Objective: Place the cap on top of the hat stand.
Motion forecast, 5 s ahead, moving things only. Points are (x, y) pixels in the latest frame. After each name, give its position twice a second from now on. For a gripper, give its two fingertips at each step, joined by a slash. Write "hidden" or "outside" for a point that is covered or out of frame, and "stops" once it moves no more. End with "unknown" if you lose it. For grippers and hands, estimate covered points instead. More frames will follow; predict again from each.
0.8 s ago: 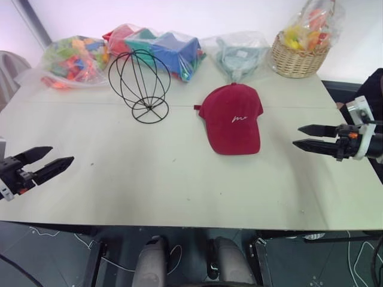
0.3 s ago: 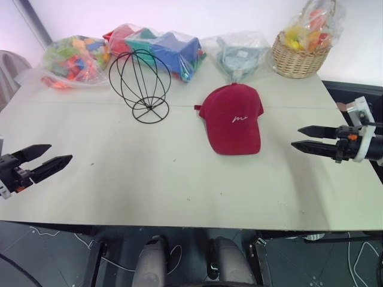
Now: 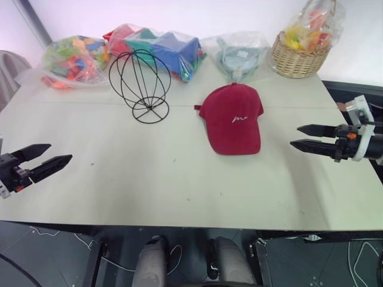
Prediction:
red baseball cap: (232, 119) (232, 119) (229, 118) (226, 118) (222, 116) (218, 114) (197, 72) (174, 20) (147, 31) (134, 57) (122, 84)
left gripper: (51, 144)/(72, 155) (56, 138)/(75, 150) (65, 123)/(80, 136) (77, 134)/(89, 149) (80, 140)/(92, 156) (78, 141)/(91, 157) (66, 137)/(80, 152) (51, 132)/(66, 147) (41, 132)/(57, 147) stops
right gripper: (296, 129)/(290, 142) (294, 120)/(283, 140) (288, 143)/(287, 171) (259, 141)/(255, 164) (239, 139)/(238, 155) (224, 138)/(229, 145) (201, 98)/(205, 109) (174, 48)/(177, 62) (147, 59)/(151, 72) (133, 87)/(138, 98) (120, 115)/(125, 124)

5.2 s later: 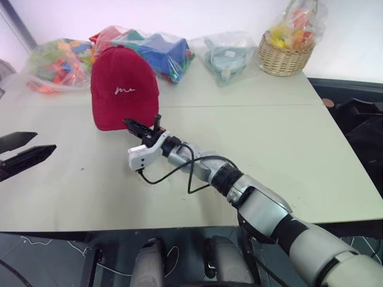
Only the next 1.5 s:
right gripper: (123, 120)/(127, 129) (129, 120)/(133, 133) (136, 120)/(139, 137) (145, 121)/(148, 141)

